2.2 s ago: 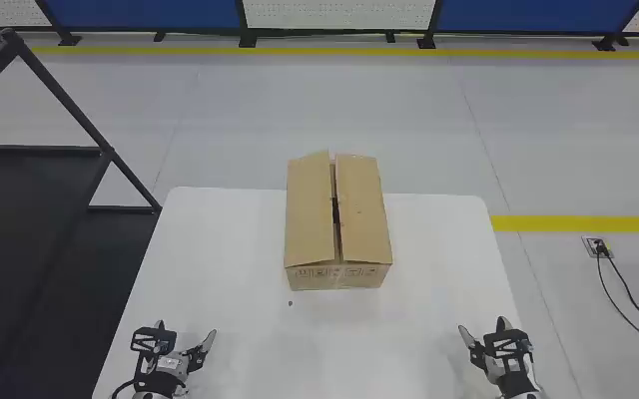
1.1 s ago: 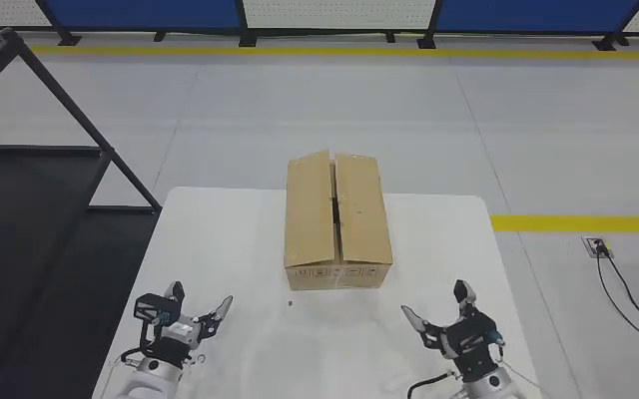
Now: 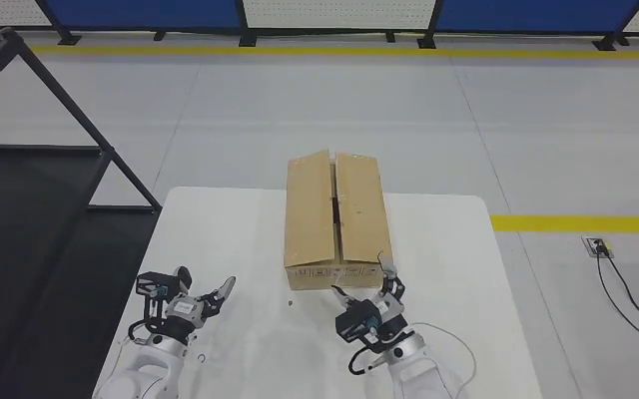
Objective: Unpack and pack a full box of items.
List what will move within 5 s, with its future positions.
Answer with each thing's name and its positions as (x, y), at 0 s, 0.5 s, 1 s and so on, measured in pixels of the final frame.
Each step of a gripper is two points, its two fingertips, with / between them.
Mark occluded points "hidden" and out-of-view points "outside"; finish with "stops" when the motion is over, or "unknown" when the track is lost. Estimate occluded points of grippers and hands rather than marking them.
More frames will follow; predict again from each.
cardboard box: (337, 223) (337, 223) (337, 223) (336, 225) (328, 232) (328, 244) (333, 251) (330, 257) (321, 269) (314, 277) (313, 275)
robot's left gripper: (180, 270)/(236, 280) (177, 275)/(233, 282) (179, 274)/(236, 281) (175, 272)/(232, 278) (154, 267)/(213, 268) (151, 266)/(210, 266) (151, 266)/(211, 266) (148, 268)/(207, 267) (144, 267)/(204, 266) stops
robot's right gripper: (328, 292)/(384, 253) (333, 269)/(376, 238) (341, 258)/(369, 237) (355, 244)/(355, 244) (359, 251)/(359, 250) (375, 259)/(375, 258) (386, 262)/(387, 261) (384, 266)/(384, 266) (382, 283)/(383, 282) (384, 289)/(384, 288) (379, 277)/(380, 277)

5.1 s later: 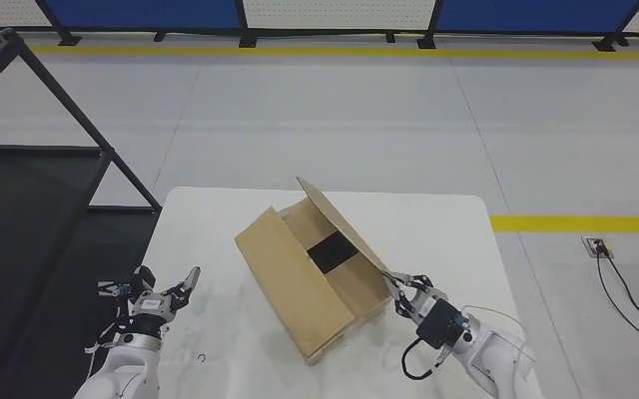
cardboard box: (313, 274) (314, 273) (315, 272) (315, 272) (318, 276) (326, 286) (333, 298) (335, 303) (327, 302) (312, 295) (310, 293)
robot's left gripper: (140, 270)/(201, 269) (140, 257)/(200, 258) (159, 245)/(218, 253) (173, 228)/(227, 237) (196, 217)/(246, 237) (205, 232)/(250, 264) (216, 248)/(256, 291) (223, 262)/(261, 309) (195, 259)/(241, 296) (182, 267)/(229, 301) (188, 271)/(233, 306)
robot's right gripper: (379, 275)/(380, 274) (387, 292)/(431, 247) (399, 313)/(456, 259) (402, 320)/(456, 267) (409, 335)/(462, 283) (405, 330)/(456, 276) (427, 329)/(478, 277) (425, 355)/(455, 303) (407, 316)/(408, 315) (387, 297)/(387, 297) (385, 270)/(386, 269)

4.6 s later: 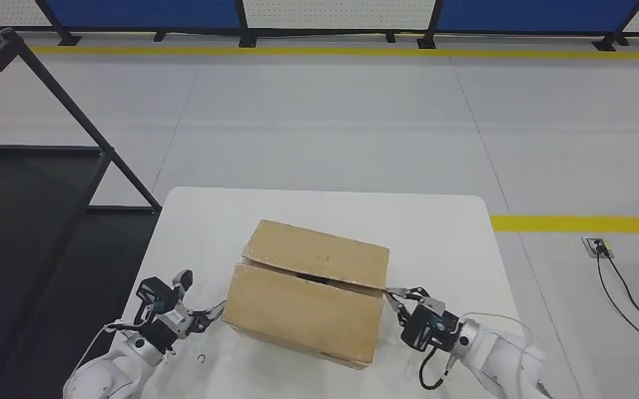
robot's left gripper: (185, 270)/(231, 304) (190, 272)/(235, 307) (205, 268)/(247, 308) (182, 253)/(230, 281) (127, 246)/(188, 241) (125, 246)/(186, 240) (163, 253)/(220, 271) (176, 253)/(231, 276) (201, 245)/(247, 275) (204, 233)/(253, 260) (177, 234)/(234, 251)
robot's right gripper: (381, 292)/(381, 291) (397, 265)/(398, 265) (436, 325)/(437, 324) (383, 395)/(383, 394) (357, 374)/(357, 373) (354, 349)/(355, 348) (370, 382)/(385, 323) outside/(404, 311) (383, 393)/(410, 308) (381, 394)/(408, 309) (377, 394)/(403, 308)

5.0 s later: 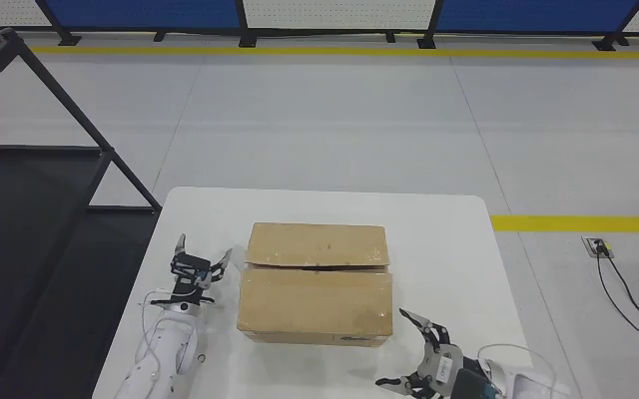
robot's left gripper: (177, 234)/(234, 251) (158, 243)/(220, 251) (154, 254)/(218, 260) (157, 262)/(219, 268) (172, 268)/(230, 283) (182, 274)/(236, 297) (156, 284)/(220, 307) (127, 281)/(196, 296) (127, 278)/(197, 294) (134, 277)/(203, 294) (170, 277)/(233, 313)
robot's right gripper: (377, 394)/(403, 308) (377, 390)/(401, 304) (377, 386)/(399, 300) (375, 386)/(396, 300) (375, 387)/(394, 301) (376, 389)/(395, 302) (381, 346)/(409, 270) (382, 331)/(412, 261) (385, 336)/(391, 275) (389, 382)/(383, 294) outside/(389, 352)

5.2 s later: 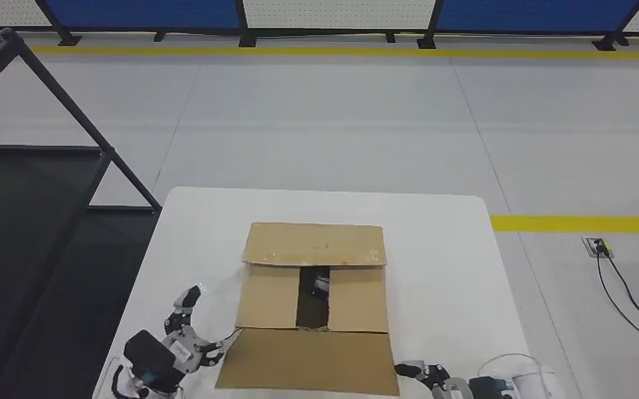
robot's left gripper: (188, 284)/(246, 331) (201, 296)/(251, 350) stops
robot's right gripper: outside/(397, 365) outside/(406, 325) (437, 384)/(423, 302) (391, 311)/(386, 273) (383, 292)/(378, 265) (406, 289)/(395, 265) (390, 285)/(379, 266) (409, 275)/(395, 257) (404, 255)/(391, 257) (399, 241)/(379, 259) (374, 209)/(359, 227)

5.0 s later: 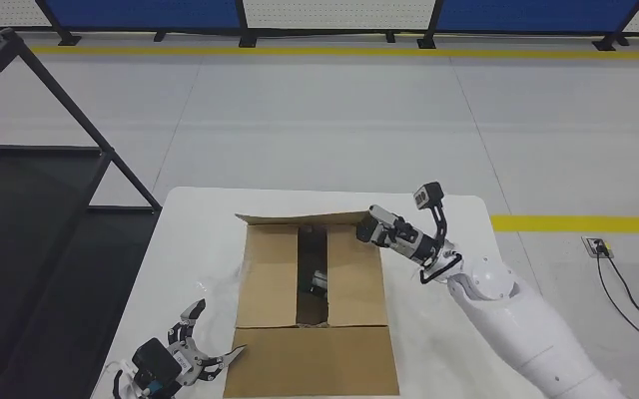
cardboard box: (312, 293) (312, 290) (312, 294) (311, 297) (307, 305) stops
robot's left gripper: (196, 297)/(246, 350) (196, 297)/(246, 350) (196, 297)/(246, 350) (196, 297)/(246, 350) (196, 297)/(246, 350) (190, 293)/(243, 344) (163, 299)/(219, 348) (153, 305)/(210, 352) (167, 305)/(223, 356) (180, 322)/(231, 386) (190, 305)/(246, 363)
robot's right gripper: (374, 209)/(359, 227) (334, 176)/(354, 192) (323, 189)/(353, 205) (333, 195)/(362, 211) (331, 205)/(347, 218) (331, 218)/(341, 222) (323, 276)/(337, 275) (295, 282)/(311, 288) (270, 278)/(284, 291) (254, 271)/(266, 280) (244, 286)/(254, 288)

